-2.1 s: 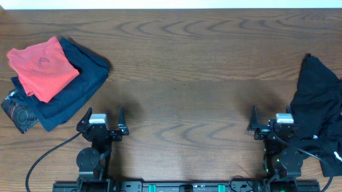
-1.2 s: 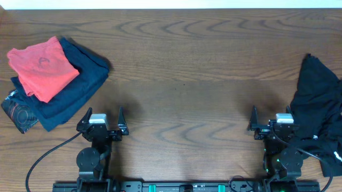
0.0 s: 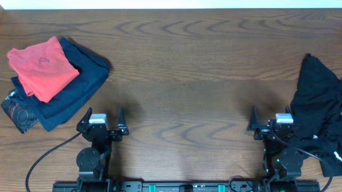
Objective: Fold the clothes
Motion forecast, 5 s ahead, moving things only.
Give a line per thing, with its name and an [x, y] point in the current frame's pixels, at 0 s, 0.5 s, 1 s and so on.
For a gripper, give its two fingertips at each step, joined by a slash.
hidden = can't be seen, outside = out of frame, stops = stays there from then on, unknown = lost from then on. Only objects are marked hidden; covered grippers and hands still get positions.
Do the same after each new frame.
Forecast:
black T-shirt with white logo: [322, 115] [322, 115] [321, 114] [318, 113] [311, 111] [302, 108] [257, 86] [239, 77] [239, 77] [237, 78] [214, 80]
robot's left gripper: [92, 108]/[120, 108] [96, 114]/[122, 112] [93, 113]/[121, 109] [95, 114]/[122, 110] [95, 114]/[122, 110] [106, 106]/[111, 105] [105, 87]/[118, 84] [134, 87]/[149, 86] [186, 100]/[200, 102] [187, 104]/[188, 104] [125, 89]/[140, 84]
robot's right gripper: [253, 106]/[284, 106] [254, 108]/[283, 109] [260, 109]/[290, 116] [270, 117]/[297, 133] [284, 139]/[300, 158] [275, 128]/[275, 128] [229, 77]/[244, 75] [268, 104]/[288, 113] [273, 108]/[293, 118] [273, 108]/[293, 118] [272, 110]/[290, 118]

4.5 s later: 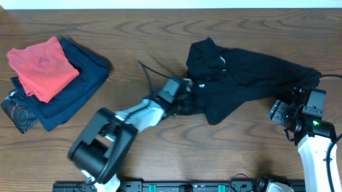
black T-shirt with white logo: [238, 78] [216, 80] [193, 83] [187, 83] [187, 82] [185, 82] [182, 82] stops
robot's left gripper: [191, 105]/[191, 105] [124, 86]/[139, 82] [139, 76]/[151, 74] [163, 79]/[175, 79] [172, 80]/[176, 80] [167, 78]/[170, 78] [160, 92]/[162, 92] [156, 80]/[158, 79] [141, 85]/[141, 85] [143, 88]/[143, 88] [142, 89]/[143, 88]
robot's right gripper: [273, 108]/[293, 118] [273, 110]/[290, 118] [267, 112]/[284, 120] [265, 111]/[284, 120] [265, 111]/[284, 120] [249, 115]/[263, 122] [216, 124]/[232, 124] [253, 127]/[257, 128] [265, 114]/[277, 119] [221, 120]/[233, 119] [219, 117]/[234, 114]

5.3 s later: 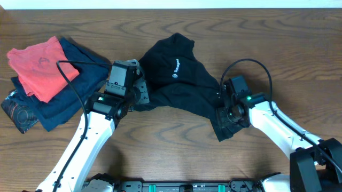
black T-shirt with white logo: [182, 84] [185, 83] [188, 82] [190, 82] [190, 82] [190, 82] [190, 82] [190, 82] [190, 82] [191, 81] [197, 77]
robot's left gripper: [143, 89]/[143, 88] [142, 89]/[143, 88] [143, 89]/[143, 88] [142, 89]/[143, 88] [142, 89]/[143, 89] [142, 89]/[143, 89] [142, 90]/[143, 90] [141, 90]/[144, 90] [141, 91]/[144, 90] [142, 88]/[144, 88] [135, 72]/[136, 72]
robot's right gripper: [218, 120]/[232, 117] [235, 115]/[235, 115] [264, 79]/[279, 80] [242, 117]/[261, 117] [239, 118]/[255, 118] [246, 118]/[247, 118] [237, 118]/[255, 118] [241, 119]/[247, 119] [239, 119]/[244, 119] [244, 109]/[244, 109] [277, 77]/[277, 77]

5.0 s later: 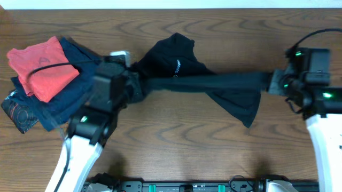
black T-shirt with white logo: [197, 77] [203, 67] [195, 78] [220, 30] [218, 50] [219, 74] [232, 80] [234, 81] [224, 79] [217, 77] [217, 77]
robot's left gripper: [135, 72]/[136, 72] [99, 30]/[100, 30] [115, 18]/[116, 18] outside [137, 62]/[137, 62] [140, 124]/[159, 123] [163, 106]/[182, 106] [167, 94]/[185, 92] [149, 82]/[152, 82] [150, 111]/[166, 102] [175, 114]/[186, 111]
robot's right gripper: [277, 77]/[277, 77] [338, 40]/[338, 40] [340, 28]/[340, 28] [326, 5]/[326, 5] [320, 57]/[320, 57] [336, 109]/[336, 109] [335, 108]/[335, 108] [333, 107]/[333, 107] [328, 106]/[328, 106] [323, 104]/[323, 104] [323, 104]/[323, 104]

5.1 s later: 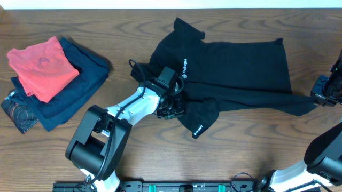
black T-shirt with white logo: [217, 77] [219, 75] [209, 69] [203, 86] [228, 63] [222, 4] [234, 68] [236, 69] [236, 69] [234, 69] [216, 77]
robot's left gripper: [180, 114]/[184, 113] [158, 101]/[158, 101] [121, 56]/[122, 56] [99, 32]/[100, 32] [129, 6]/[130, 6] [117, 0]/[118, 0] [133, 88]/[134, 87] [159, 97]/[168, 97] [167, 94]/[183, 93] [161, 95]/[162, 95] [129, 96]/[137, 93]
robot's right gripper: [323, 104]/[323, 104] [321, 102]/[321, 102] outside outside outside outside [332, 99]/[332, 99] [326, 111]/[326, 111] [324, 110]/[324, 110] [324, 109]/[324, 109] [318, 108]/[318, 108]

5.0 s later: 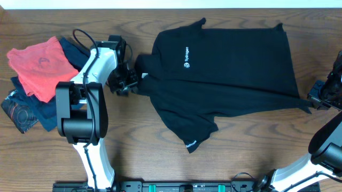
black T-shirt with white logo: [216, 77] [216, 77] [216, 77] [215, 78] [216, 77] [219, 75] [220, 66] [218, 65] [218, 65] [218, 65] [218, 82]
robot's left gripper: [129, 96]/[137, 93] [156, 114]/[165, 113] [168, 126]/[181, 124] [164, 134]/[181, 131] [173, 131]/[173, 131] [155, 115]/[155, 115] [156, 85]/[156, 85] [156, 71]/[156, 71] [142, 83]/[152, 81] [141, 87]/[152, 85] [131, 115]/[142, 114]
robot's right gripper: [318, 108]/[318, 108] [316, 108]/[316, 108] [316, 108]/[316, 108] [316, 108]/[316, 108] [316, 108]/[316, 108] [314, 114]/[314, 114] [308, 96]/[308, 96] [300, 84]/[301, 84] [294, 85]/[301, 89] [289, 97]/[293, 99] [301, 120]/[301, 120]

